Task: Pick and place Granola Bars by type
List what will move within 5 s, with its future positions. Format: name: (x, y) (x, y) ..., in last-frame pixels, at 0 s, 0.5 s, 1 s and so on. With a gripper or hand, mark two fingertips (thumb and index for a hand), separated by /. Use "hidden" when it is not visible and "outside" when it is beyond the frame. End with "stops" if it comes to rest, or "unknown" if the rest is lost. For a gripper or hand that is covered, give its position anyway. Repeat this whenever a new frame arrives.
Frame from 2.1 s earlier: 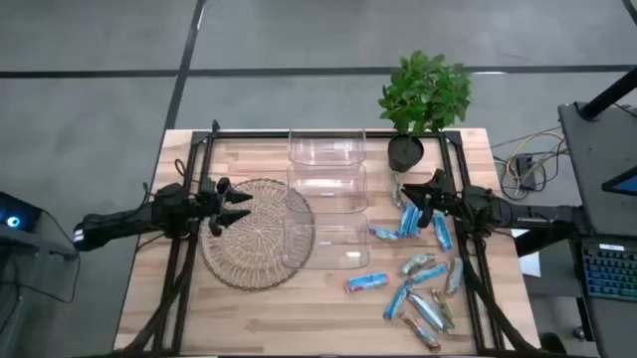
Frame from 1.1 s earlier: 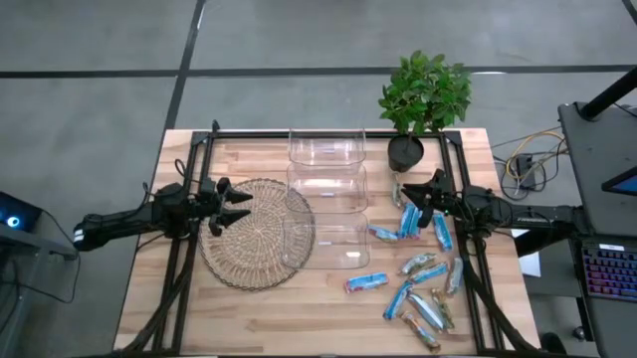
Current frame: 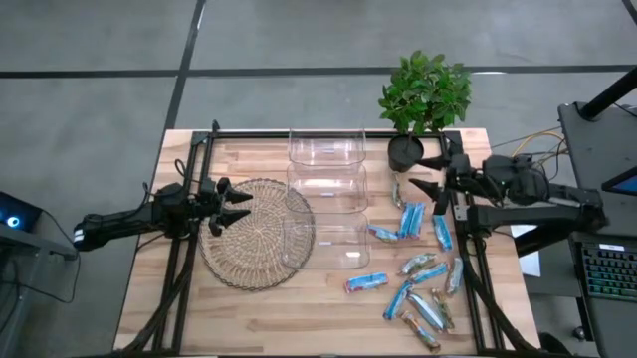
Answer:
blue and silver granola bar: (382, 233) (382, 233) (382, 233) (382, 233) (382, 233) (382, 232) (385, 229) (388, 225) (378, 214) (360, 203) hidden
right gripper: (415, 162)/(408, 180) (408, 181)/(401, 200) (400, 200)/(394, 220) (394, 217)/(387, 238) (391, 222)/(384, 241) (388, 225)/(382, 238) (389, 226)/(386, 234) (393, 222)/(390, 230) (383, 211)/(379, 218) (363, 193)/(357, 199) (354, 174)/(348, 180)

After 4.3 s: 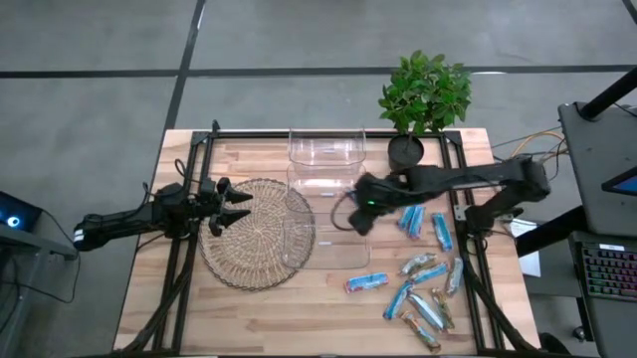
blue and silver granola bar: (360, 203) hidden hidden hidden hidden hidden hidden (340, 155) hidden (340, 155) (340, 155)
right gripper: (366, 200)/(360, 207) (358, 182)/(351, 188) (349, 163)/(342, 168) (340, 145)/(333, 149) (342, 149)/(335, 153) (344, 152)/(336, 156) (345, 149)/(333, 155) (344, 144)/(329, 154) (338, 158)/(328, 176) (350, 200)/(349, 220) (376, 240)/(381, 260)

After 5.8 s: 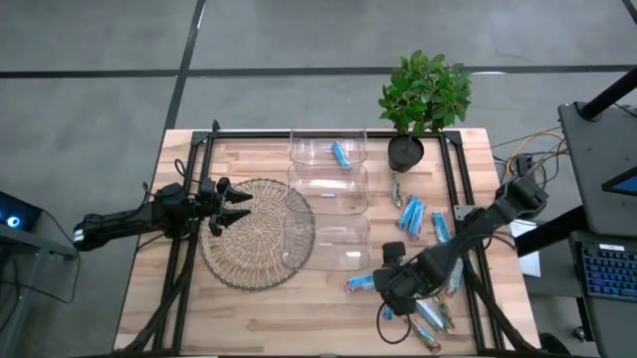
blue and pink granola bar: (366, 282) (366, 282) (365, 282) (374, 285) (376, 268) (360, 219) (345, 186) hidden hidden (326, 151) (329, 154)
right gripper: (382, 270)/(389, 289) (375, 271)/(381, 290) (374, 275)/(378, 286) (383, 279)/(386, 288) (387, 265)/(386, 273) (370, 222)/(364, 229) (349, 186)/(342, 191) (339, 170)/(332, 174) (329, 153)/(321, 157) (333, 154)/(325, 158) (336, 157)/(328, 161)

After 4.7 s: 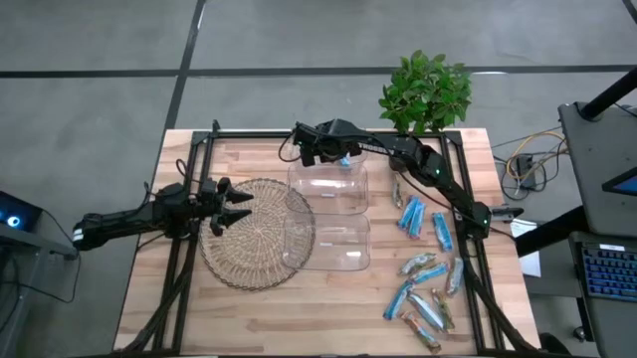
right gripper: (334, 155)/(326, 159) (336, 158)/(328, 162) (341, 155)/(325, 164) (341, 145)/(325, 155) (340, 134)/(325, 146) (343, 160)/(333, 176) (346, 185)/(340, 205) (391, 214)/(383, 234) (423, 235)/(418, 256) (436, 256)/(445, 274) (444, 269)/(459, 283)

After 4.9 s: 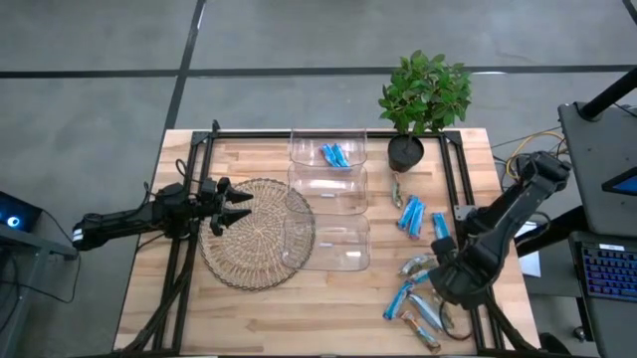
right gripper: (444, 268)/(458, 283) (445, 272)/(463, 283) (445, 274)/(462, 284) (448, 276)/(459, 282) (449, 277)/(458, 282) (446, 278)/(454, 284) (433, 273)/(439, 280) (411, 259)/(415, 267) (369, 229)/(374, 237) (332, 191)/(339, 197) (323, 167)/(331, 172)

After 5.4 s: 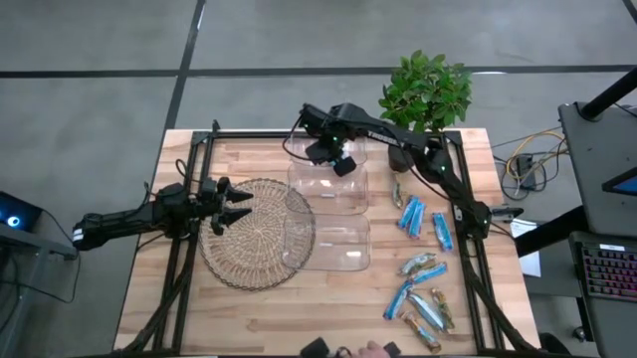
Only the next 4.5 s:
right gripper: (321, 151)/(329, 155) (316, 155)/(323, 157) (316, 156)/(324, 158) (316, 157)/(324, 158) (313, 155)/(329, 159) (319, 141)/(332, 149) (332, 151)/(322, 166) (342, 180)/(341, 195) (356, 204)/(364, 220) (388, 210)/(400, 223)
human hand: (344, 353)/(370, 343) (337, 349)/(362, 338) (340, 348)/(368, 339) (343, 347)/(373, 340) (346, 339)/(378, 339) outside outside outside outside outside

